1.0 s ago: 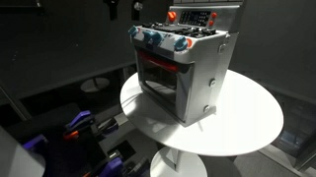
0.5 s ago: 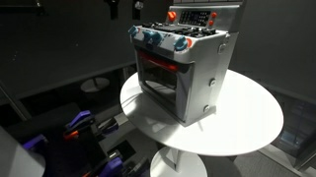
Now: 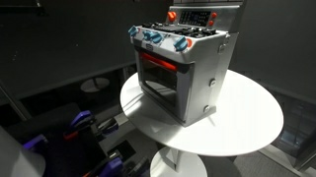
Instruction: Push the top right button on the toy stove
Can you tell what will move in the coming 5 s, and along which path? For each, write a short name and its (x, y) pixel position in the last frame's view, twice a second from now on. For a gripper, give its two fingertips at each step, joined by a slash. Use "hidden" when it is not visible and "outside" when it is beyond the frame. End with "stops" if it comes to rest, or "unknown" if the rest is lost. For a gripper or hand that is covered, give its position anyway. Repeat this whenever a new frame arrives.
black robot gripper: outside outside outside outside outside (207, 10)/(235, 1) (209, 13)/(237, 7) (209, 16)/(236, 11) (211, 17)/(236, 11) (206, 14)/(230, 12) (189, 12)/(211, 11)

